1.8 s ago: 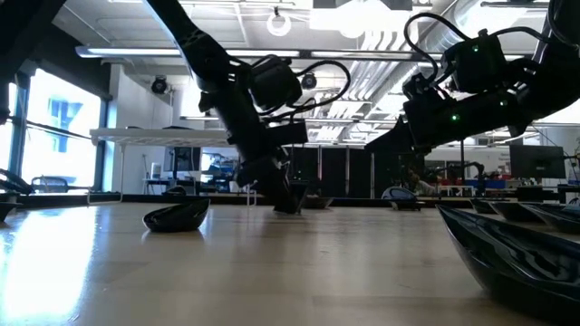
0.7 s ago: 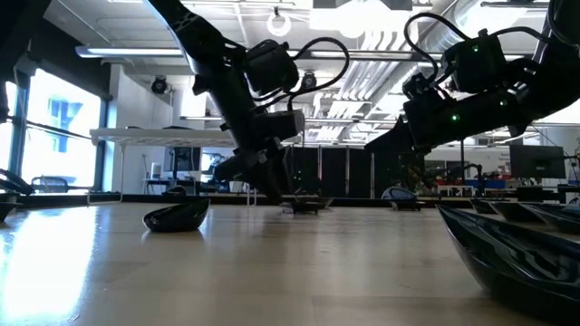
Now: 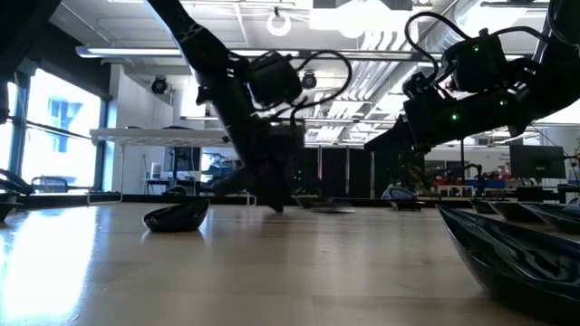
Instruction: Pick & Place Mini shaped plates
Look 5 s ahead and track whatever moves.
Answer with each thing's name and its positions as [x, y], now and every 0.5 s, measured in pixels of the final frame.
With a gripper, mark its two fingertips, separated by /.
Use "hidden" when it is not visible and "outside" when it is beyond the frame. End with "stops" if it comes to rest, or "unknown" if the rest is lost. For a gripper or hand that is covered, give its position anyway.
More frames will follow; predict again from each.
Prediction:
robot's left gripper: [288, 202]/[281, 210] [293, 200]/[291, 203] [289, 173]/[289, 173] [262, 160]/[262, 160] [262, 159]/[262, 159] [262, 160]/[262, 159] [262, 160]/[262, 160] [261, 161]/[261, 161] [263, 164]/[263, 164] [263, 164]/[263, 164] [260, 168]/[260, 168]
robot's right gripper: [365, 147]/[365, 147] [366, 158]/[367, 158] [346, 170]/[362, 176] [329, 196]/[349, 195] [332, 204]/[353, 206] [332, 209]/[354, 210] [334, 209]/[351, 210] [323, 185]/[340, 190] [325, 188]/[347, 194] [322, 204]/[343, 205] [323, 211]/[345, 212]

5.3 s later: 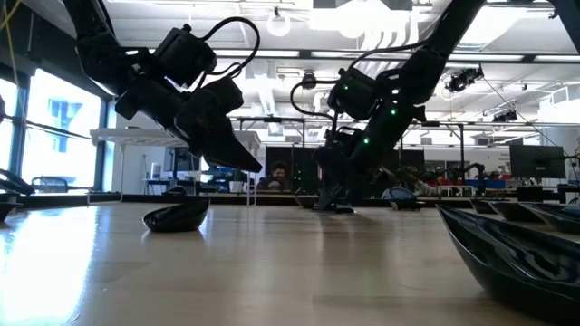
black square mini plate: [333, 208] [332, 208] [329, 204] [312, 185] [290, 154] [283, 107] [276, 60] [276, 37] [275, 23] [275, 28] [273, 37]
robot's left gripper: [260, 169]/[260, 169] [259, 169]/[259, 169] [259, 169]/[259, 169] [262, 169]/[262, 168] [266, 158]/[269, 157] [263, 127]/[270, 128] [254, 53]/[263, 58] [268, 32]/[278, 37] [273, 26]/[282, 30] [280, 28]/[280, 28] [273, 37]/[273, 37]
robot's right gripper: [323, 211]/[344, 213] [324, 211]/[342, 213] [319, 198]/[336, 202] [305, 183]/[322, 192] [276, 137]/[290, 156] [270, 64]/[274, 90] [278, 42]/[279, 68] [281, 12]/[278, 40] [281, 4]/[276, 33] [280, 6]/[276, 36] [278, 20]/[276, 48]

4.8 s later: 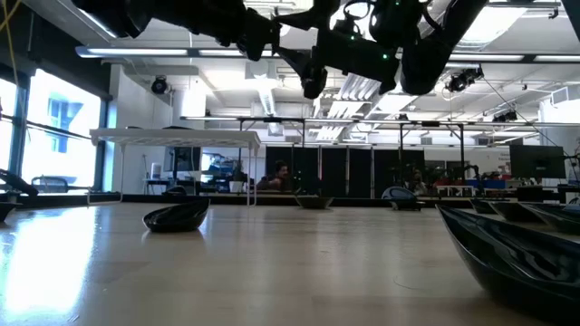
black square mini plate: [275, 35] [272, 40] [270, 44] [273, 43] [262, 30] [239, 63] [234, 91] [232, 95] [221, 125] [232, 103] [217, 122]
robot's left gripper: [275, 35]/[275, 35] [271, 41]/[271, 41] [269, 45]/[269, 45] [269, 43]/[269, 43] [257, 33]/[257, 33] [229, 69]/[229, 69] [223, 101]/[223, 101] [226, 93]/[226, 93] [216, 124]/[216, 124] [227, 99]/[227, 99] [214, 119]/[214, 119]
robot's right gripper: [277, 19]/[276, 47] [277, 27]/[275, 53] [275, 31]/[274, 56] [274, 26]/[271, 60] [274, 46]/[267, 77] [265, 127]/[269, 133] [261, 125]/[261, 125] [294, 85]/[294, 85] [307, 83]/[307, 84] stops

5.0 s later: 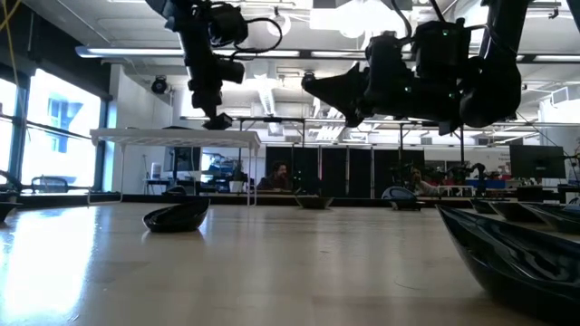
robot's left gripper: [214, 119]/[214, 119] [218, 125]/[218, 125] [217, 124]/[217, 124] [218, 122]/[219, 126] [237, 100]/[237, 100] [247, 86]/[247, 86] [238, 82]/[238, 82] [236, 107]/[236, 107] [228, 120]/[228, 120] [227, 137]/[227, 137] [226, 138]/[226, 138]

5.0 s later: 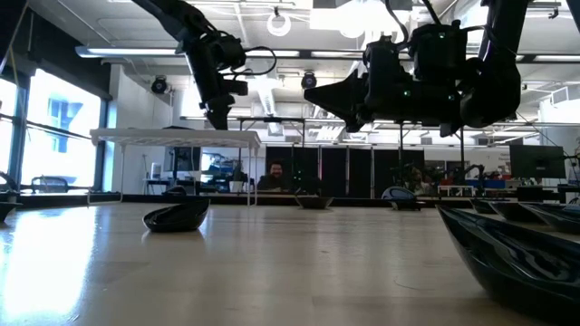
robot's left gripper: [226, 138]/[226, 138] [224, 131]/[224, 131] [225, 127]/[225, 130] [234, 109]/[234, 110] [244, 90]/[244, 89] [241, 82]/[241, 82] [238, 77]/[238, 77] [236, 83]/[236, 83] stops
robot's right gripper: [306, 93]/[306, 94] [306, 93]/[306, 94] [306, 93]/[306, 94] [306, 94]/[306, 94] [323, 123]/[323, 123] [349, 134]/[350, 135] [367, 156]/[368, 157] [376, 162]/[385, 167] [375, 157]/[387, 164] [335, 179]/[348, 184] [328, 193]/[336, 196]

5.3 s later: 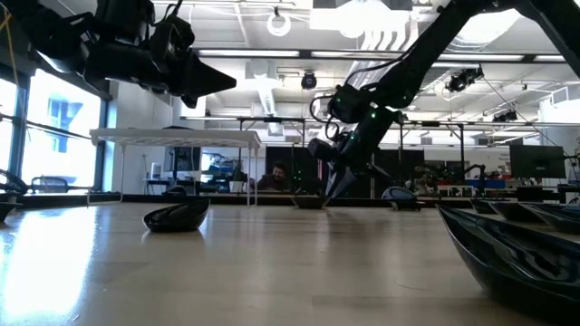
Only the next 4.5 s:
black mini bowl: [310, 202] [307, 202] [305, 201] [298, 184] [278, 174] [257, 183] [241, 198] [235, 204] stops
robot's left gripper: [236, 82]/[236, 82] [236, 81]/[236, 81] [236, 82]/[236, 81] [236, 83]/[236, 83] [236, 84]/[236, 84] [236, 85]/[236, 85] [232, 98]/[232, 98] [222, 120]/[222, 120] [206, 172]/[213, 167] [209, 195]/[219, 191]
robot's right gripper: [329, 194]/[334, 196] [328, 195]/[337, 199] [322, 202]/[327, 204] [317, 187]/[317, 188] [301, 165]/[302, 165] [271, 194]/[273, 195] [261, 177]/[272, 182] [312, 140]/[313, 140] [349, 123]/[349, 123] [350, 120]/[350, 120]

